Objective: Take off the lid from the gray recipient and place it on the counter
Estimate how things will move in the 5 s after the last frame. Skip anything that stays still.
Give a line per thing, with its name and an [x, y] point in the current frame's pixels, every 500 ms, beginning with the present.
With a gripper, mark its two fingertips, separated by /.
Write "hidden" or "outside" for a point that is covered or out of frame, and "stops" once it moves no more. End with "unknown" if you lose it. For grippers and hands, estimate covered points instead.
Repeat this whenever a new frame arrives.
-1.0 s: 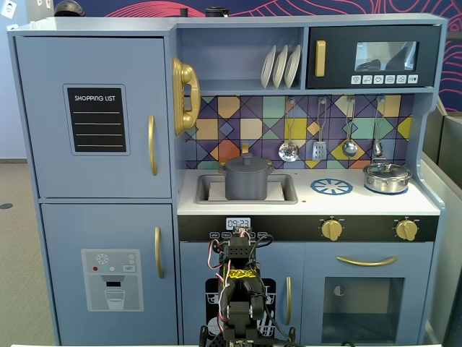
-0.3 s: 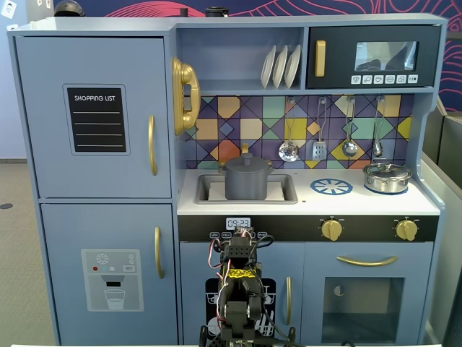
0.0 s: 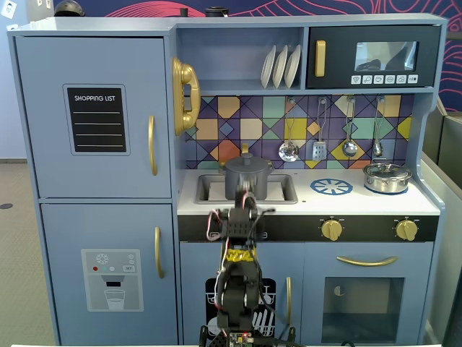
gray pot lid: [247, 163] [247, 163] [247, 163] [247, 163] [247, 163] [247, 155] [292, 158] [317, 178] [324, 188] [325, 191] [325, 195]
black robot gripper: [243, 210]/[248, 210] [240, 169]/[256, 169] [240, 155]/[257, 155] [242, 156]/[255, 156] [243, 157]/[252, 157] [244, 147]/[252, 147] [288, 151]/[296, 151] [312, 171]/[320, 171] [319, 180]/[329, 179] [319, 183]/[332, 179] [318, 186]/[335, 179]

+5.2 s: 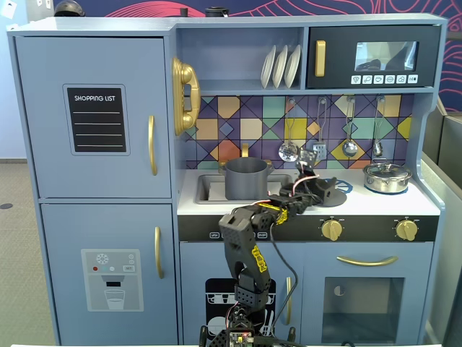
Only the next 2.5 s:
black robot gripper: [318, 187]/[336, 179] [280, 199]/[295, 196] [247, 225]/[258, 224] [238, 247]/[244, 247] [239, 253]/[244, 253] [243, 252]/[247, 252]

